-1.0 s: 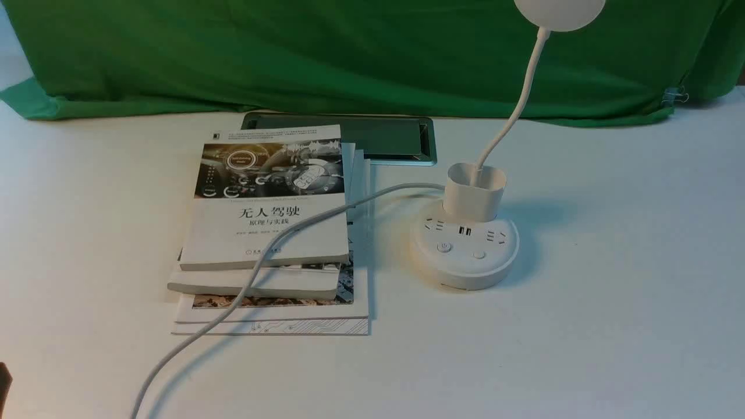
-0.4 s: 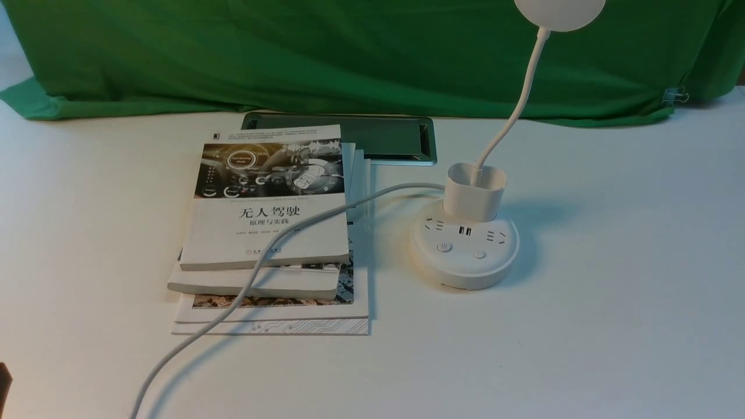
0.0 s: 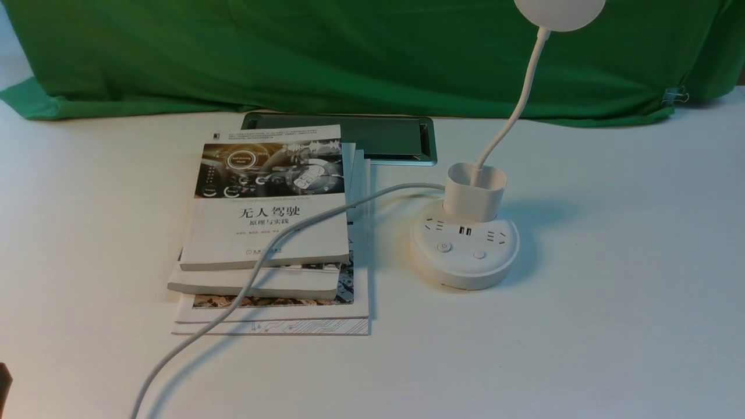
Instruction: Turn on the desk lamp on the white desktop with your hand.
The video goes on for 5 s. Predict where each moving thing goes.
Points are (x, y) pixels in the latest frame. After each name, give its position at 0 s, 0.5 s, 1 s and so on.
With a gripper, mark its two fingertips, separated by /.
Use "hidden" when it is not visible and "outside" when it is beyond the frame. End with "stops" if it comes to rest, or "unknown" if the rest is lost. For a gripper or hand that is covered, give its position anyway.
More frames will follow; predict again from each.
robot's right gripper: outside outside outside outside outside (553, 230)/(555, 228) (498, 242)/(499, 240) (486, 235)/(487, 233) (482, 250)/(484, 249) (479, 254)/(481, 252) (478, 255)/(479, 254)

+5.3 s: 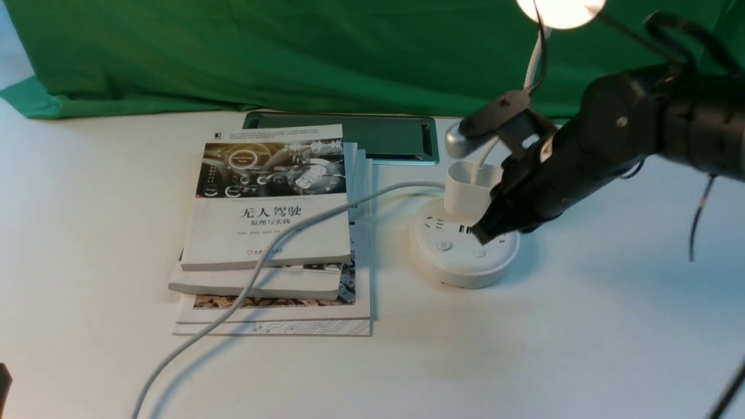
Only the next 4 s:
robot's right gripper: (493, 223)/(496, 221) (621, 221)/(625, 219) outside outside outside outside stops

